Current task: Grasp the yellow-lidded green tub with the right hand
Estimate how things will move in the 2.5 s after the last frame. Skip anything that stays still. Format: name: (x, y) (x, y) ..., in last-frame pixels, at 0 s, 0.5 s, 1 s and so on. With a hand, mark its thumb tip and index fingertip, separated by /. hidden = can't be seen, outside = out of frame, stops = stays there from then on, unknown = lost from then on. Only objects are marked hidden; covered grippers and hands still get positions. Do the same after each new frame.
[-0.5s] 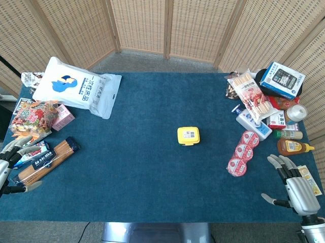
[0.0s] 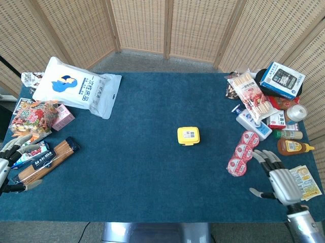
left robot hand: (42, 181)/(40, 146) (42, 179)/(41, 145) (38, 176)/(34, 142) (37, 174)/(32, 141) stops
right robot hand: (250, 189)/(252, 153) (214, 167)/(206, 133) (192, 156)/(184, 125) (184, 150)/(178, 120) (185, 147)/(181, 121) (183, 147)/(183, 126)

